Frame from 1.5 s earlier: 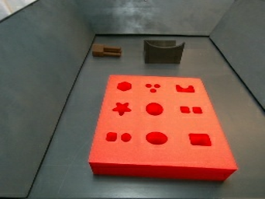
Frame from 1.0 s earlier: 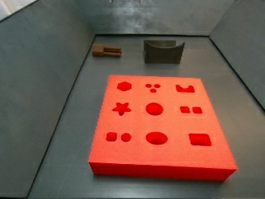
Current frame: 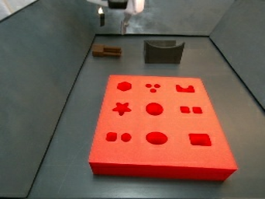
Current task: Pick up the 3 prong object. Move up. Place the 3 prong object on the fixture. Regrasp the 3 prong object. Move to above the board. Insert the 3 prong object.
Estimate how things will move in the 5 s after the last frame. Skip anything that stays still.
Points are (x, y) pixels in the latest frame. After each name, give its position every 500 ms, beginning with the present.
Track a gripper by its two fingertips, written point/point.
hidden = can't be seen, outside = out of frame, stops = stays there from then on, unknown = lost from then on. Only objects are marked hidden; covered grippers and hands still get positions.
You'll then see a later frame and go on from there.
brown three-prong peg: (106, 51) (106, 51) (106, 51) (106, 51) (106, 50) (106, 50) (107, 50) (108, 51) (108, 46) (108, 35) (107, 22)
gripper: (123, 33)/(104, 27) (122, 40)/(106, 32) (117, 50)/(108, 41) (112, 55)/(109, 45) (106, 58)/(106, 47) (99, 58)/(99, 51) (100, 57)/(100, 52) (100, 58)/(100, 53) (101, 55)/(101, 50) (99, 43)/(100, 38) (98, 31)/(99, 27)

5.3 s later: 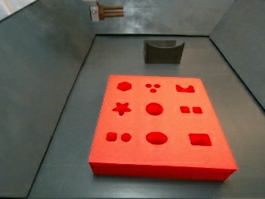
brown three-prong peg: (106, 12) (112, 10) (117, 7) (123, 6) (135, 7) (148, 2) (160, 1) (164, 6) (165, 18) (164, 35) (164, 41)
gripper: (97, 21)/(97, 17) (95, 4)/(95, 1) (107, 11)/(102, 8) (123, 16)/(114, 13) (139, 19)/(128, 17) (156, 8)/(143, 9) (169, 5)/(156, 7) (176, 5)/(163, 6) (173, 22)/(161, 22) (172, 42)/(160, 42) (172, 44)/(161, 44)

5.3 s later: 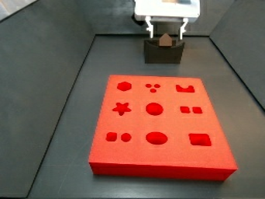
gripper: (180, 42)/(154, 41) (184, 22)/(157, 22) (189, 5)/(159, 3) (191, 2)/outside (189, 2)/outside (188, 1)/outside outside outside outside (179, 14)/(152, 13) (175, 32)/(151, 32)

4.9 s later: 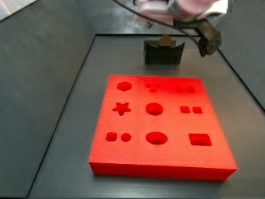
brown three-prong peg: (164, 43) hidden hidden (168, 32) (172, 11) (174, 0) hidden hidden hidden hidden hidden
gripper: (176, 29)/(151, 29) (174, 43)/(150, 43) (175, 44)/(151, 45) (173, 34)/(162, 33) (179, 14)/(167, 12) outside outside outside outside outside outside

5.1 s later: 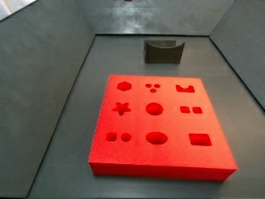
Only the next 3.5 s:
brown three-prong peg: hidden (141, 2) (148, 13) (153, 27) (153, 43) (154, 57) (156, 64) (156, 65)
gripper: outside outside (166, 4)/(143, 1) (168, 23)/(148, 18) (165, 46)/(151, 39) (164, 60)/(154, 52) (164, 69)/(155, 60) (167, 74)/(158, 66)

